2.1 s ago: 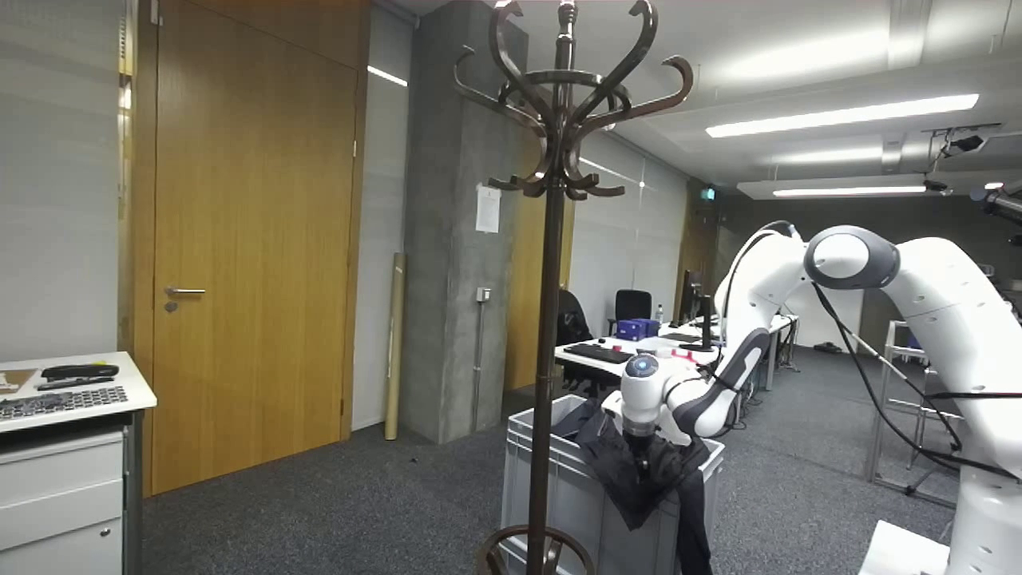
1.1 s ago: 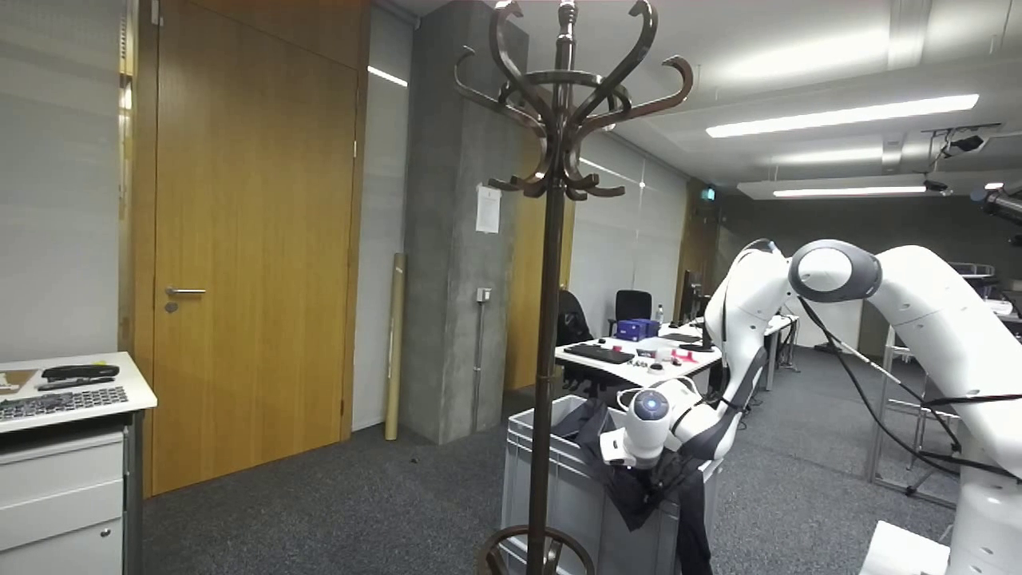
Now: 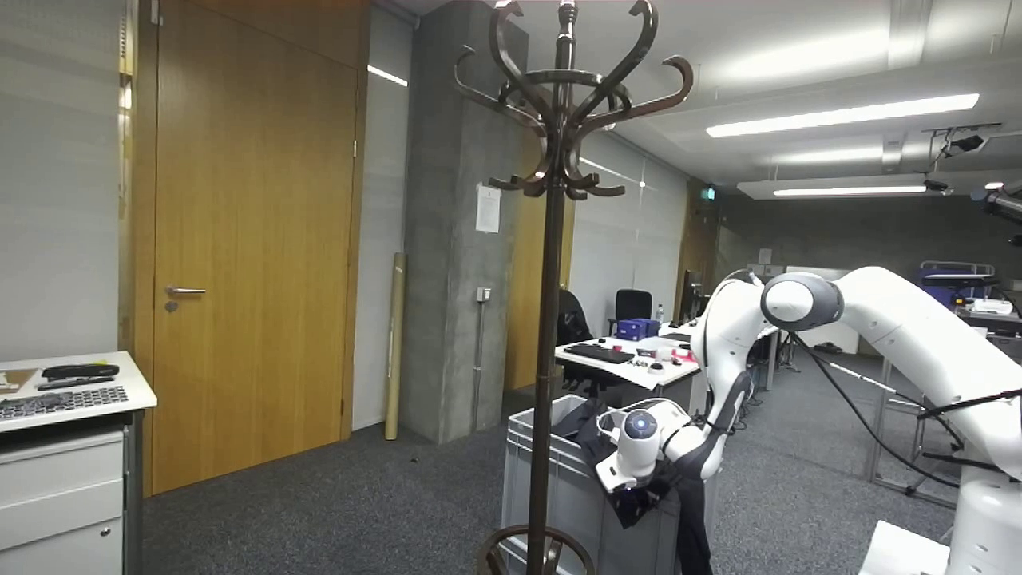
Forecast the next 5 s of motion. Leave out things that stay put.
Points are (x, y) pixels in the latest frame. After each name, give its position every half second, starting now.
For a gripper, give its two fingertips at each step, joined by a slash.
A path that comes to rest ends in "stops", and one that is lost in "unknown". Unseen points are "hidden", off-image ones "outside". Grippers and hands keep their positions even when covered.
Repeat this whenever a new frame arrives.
gripper: (619, 502)/(637, 510) (624, 500)/(626, 501) (622, 456)/(624, 458) (648, 419)/(650, 421) (664, 431)/(665, 433) (646, 432)/(646, 433) (631, 424)/(628, 434) (625, 424)/(616, 442) (636, 435)/(627, 453) (672, 454)/(668, 473) (677, 459)/(673, 478)

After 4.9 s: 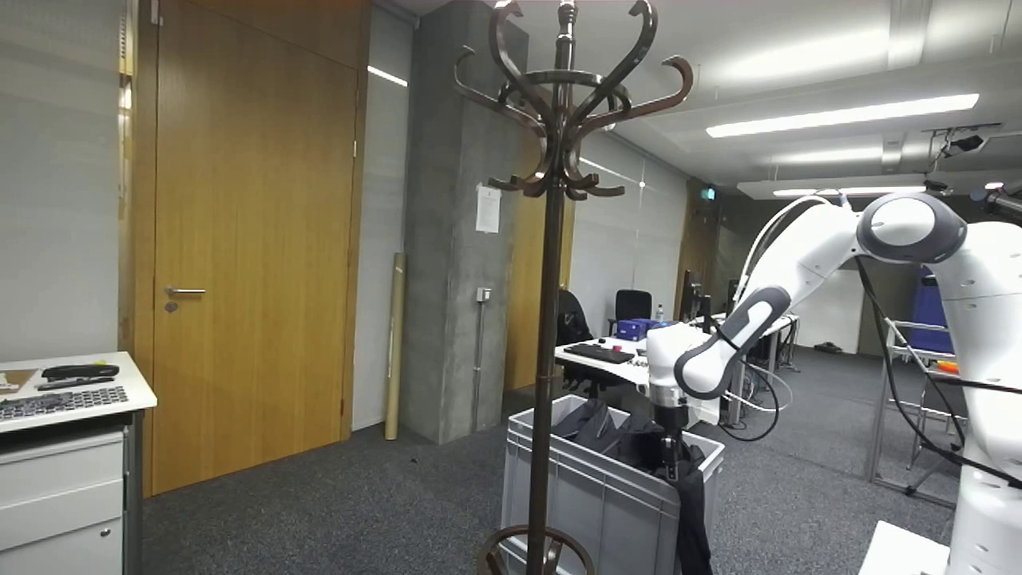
gripper: (677, 458)/(673, 477) (695, 471)/(688, 491) (735, 491)/(726, 515) (755, 510)/(742, 532) (734, 508)/(718, 526) (714, 500)/(700, 519) (699, 498)/(687, 517) (689, 510)/(683, 519) (691, 520)/(691, 520) (709, 497)/(709, 497) (713, 454)/(713, 455)

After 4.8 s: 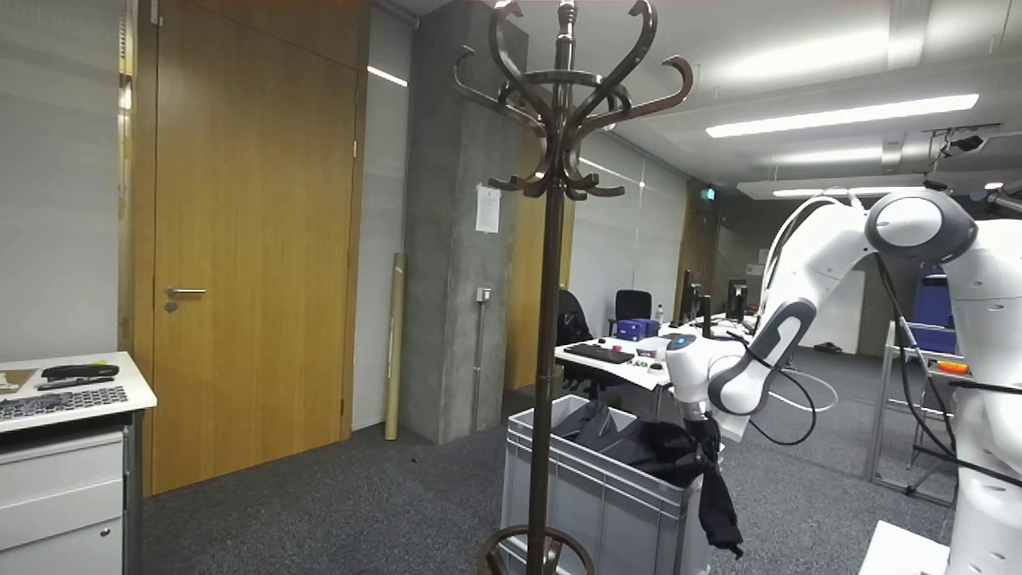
black garment: (655, 454) (651, 447) (645, 441) (643, 440) (641, 440) stops
gripper: (713, 472)/(713, 472) (705, 433)/(705, 433) (691, 417)/(690, 417) (669, 400)/(669, 400) (658, 402)/(658, 402) (659, 417)/(659, 417) (651, 425)/(638, 431) (648, 431)/(622, 445) (663, 433)/(637, 448) (694, 425)/(667, 440) (732, 421)/(708, 438)

